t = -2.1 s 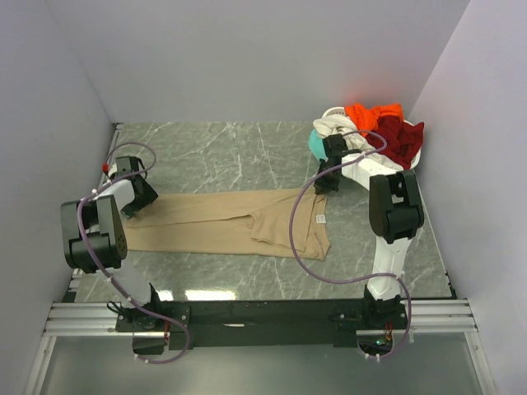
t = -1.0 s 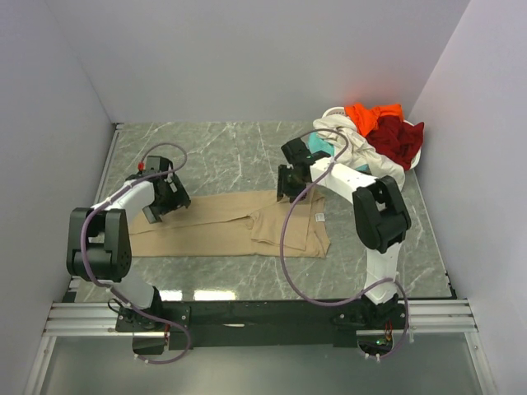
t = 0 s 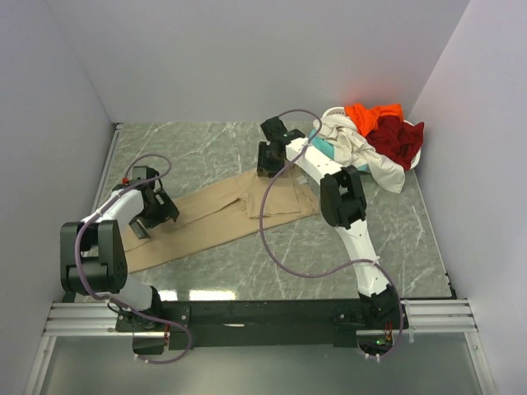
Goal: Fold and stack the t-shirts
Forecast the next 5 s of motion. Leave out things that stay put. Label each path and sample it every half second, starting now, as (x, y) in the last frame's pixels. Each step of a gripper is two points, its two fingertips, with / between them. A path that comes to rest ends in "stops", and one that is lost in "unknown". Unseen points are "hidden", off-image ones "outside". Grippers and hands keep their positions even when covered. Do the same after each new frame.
tan t-shirt: (219, 217) (219, 217) (219, 217) (220, 212) (221, 209) (221, 208) (221, 208) (221, 207) (230, 209) (240, 211) (240, 212)
robot's left gripper: (150, 236)/(174, 221) (152, 225)/(176, 210) (157, 231)/(181, 217) (161, 240)/(186, 227) (178, 246)/(203, 233) (173, 245)/(198, 231) (172, 244)/(197, 230) (175, 247)/(199, 234) (199, 247)/(225, 239) (220, 257)/(245, 250) (207, 257)/(234, 251)
robot's right gripper: (259, 175)/(270, 176) (261, 168)/(273, 170) (273, 198)/(284, 199) (271, 190)/(281, 191) (270, 171)/(280, 173) (273, 170)/(284, 172) (269, 183)/(280, 185) (268, 180)/(278, 181) (270, 169)/(280, 171) (276, 164)/(285, 167) (279, 164)/(289, 166)

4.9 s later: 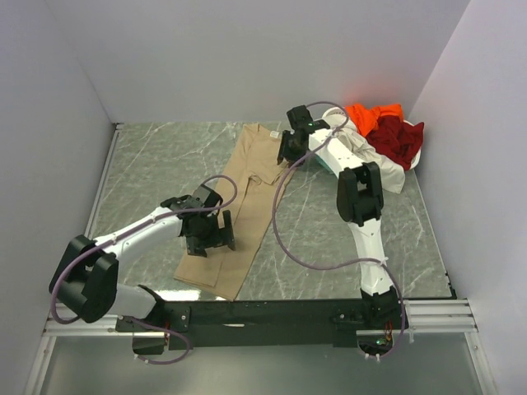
tan t-shirt: (240, 212) (240, 212) (247, 215) stops
robot's left gripper: (207, 255)/(234, 249) (207, 268)/(234, 261) (225, 277)/(251, 269) (242, 279)/(267, 274) (228, 253)/(254, 252) (204, 274)/(229, 272) (200, 291)/(222, 286) (200, 291)/(223, 286) (201, 291)/(221, 286) (208, 292)/(218, 289) (216, 293)/(216, 292)
robot's right gripper: (279, 164)/(289, 166) (272, 166)/(282, 169) (271, 164)/(280, 167) (267, 159)/(276, 163) (269, 152)/(280, 156) (275, 223)/(287, 223) (275, 271)/(286, 270) (267, 297)/(279, 294) (273, 299)/(274, 299) (276, 298)/(276, 298) (278, 298)/(278, 298)

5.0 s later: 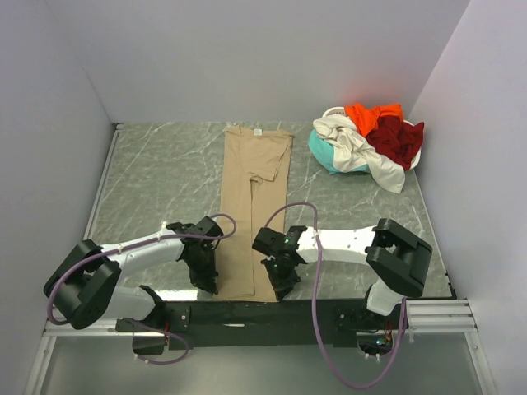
tan t-shirt: (251, 215) (253, 216) (254, 210) (255, 200) (255, 192) (254, 184) stops
robot's left gripper: (215, 293)/(216, 292) (214, 291)/(215, 291) (218, 278)/(219, 278) (221, 255)/(222, 255) (223, 227)/(224, 227) (224, 201)/(224, 201) (225, 190)/(226, 190) (213, 189)/(233, 182) (210, 201)/(228, 194) (210, 216)/(225, 210) (209, 221)/(224, 215)
robot's right gripper: (278, 298)/(278, 298) (282, 299)/(282, 299) (283, 289)/(283, 289) (284, 259)/(284, 259) (282, 229)/(282, 229) (281, 202)/(281, 202) (284, 190)/(284, 190) (280, 185)/(294, 184) (283, 199)/(295, 199) (283, 222)/(289, 223) (281, 230)/(286, 230)

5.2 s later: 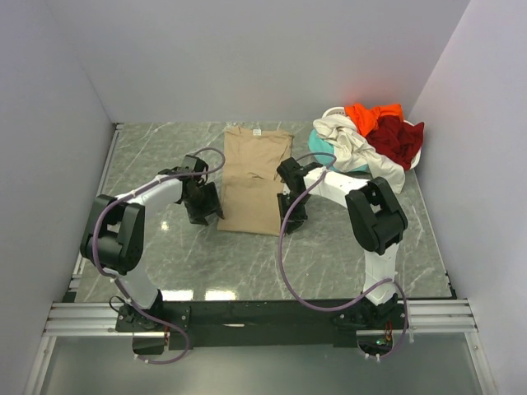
tan t-shirt: (254, 181) (254, 182) (254, 183) (255, 184) (255, 184) (255, 186) (253, 191) (251, 200) (252, 192) (252, 188) (252, 184)
robot's left gripper: (208, 223)/(224, 217) (211, 225)/(225, 219) (216, 228)/(224, 225) (216, 230)/(220, 229) (219, 230)/(219, 230) (218, 225)/(218, 225) (212, 229)/(212, 229) (208, 234)/(208, 234) (216, 202)/(216, 202) (219, 178)/(219, 178) (220, 163)/(220, 163)
robot's right gripper: (282, 232)/(287, 233) (282, 235)/(282, 235) (282, 236)/(282, 236) (281, 237)/(281, 237) (282, 237)/(282, 237) (286, 232)/(286, 232) (287, 234)/(287, 234) (287, 242)/(287, 242) (288, 210)/(288, 210) (284, 180)/(284, 180) (286, 162)/(286, 162)

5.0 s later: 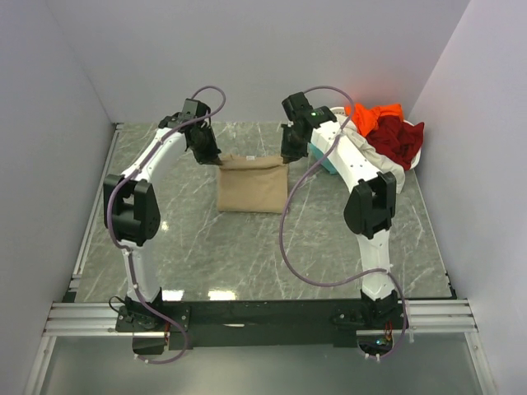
tan t-shirt: (252, 184) (252, 183) (252, 182) (252, 182) (252, 182) (252, 182) (252, 181) (231, 177) (188, 173) (150, 176) (136, 179)
robot's left gripper: (220, 163)/(220, 163) (219, 162)/(219, 162) (203, 161)/(222, 151) (204, 182)/(223, 172) (211, 180)/(226, 173) (216, 181)/(228, 176) (224, 182)/(224, 182) (209, 178)/(209, 178) (149, 174)/(149, 174) (112, 183)/(112, 183) (95, 190)/(114, 179)
robot's right gripper: (286, 162)/(286, 162) (285, 162)/(285, 162) (274, 149)/(294, 152) (277, 164)/(298, 167) (281, 166)/(303, 170) (279, 168)/(300, 172) (277, 168)/(299, 171) (278, 170)/(299, 173) (278, 170)/(299, 173) (277, 172)/(298, 175) (273, 171)/(295, 174)

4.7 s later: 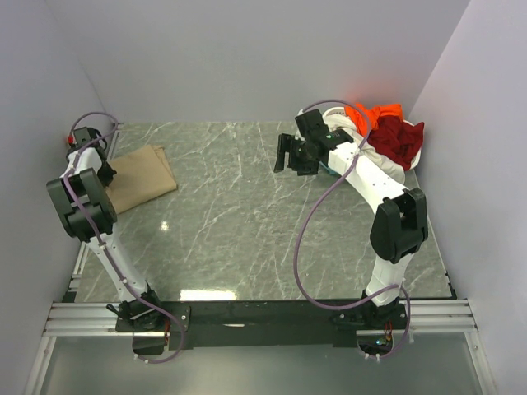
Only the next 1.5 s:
robot's left gripper: (106, 186)/(106, 185) (90, 182)/(111, 169) (143, 171)/(168, 160) (171, 176)/(198, 167)
robot's right gripper: (275, 170)/(296, 173) (273, 171)/(295, 174) (274, 176)/(296, 178) (282, 180)/(305, 182)

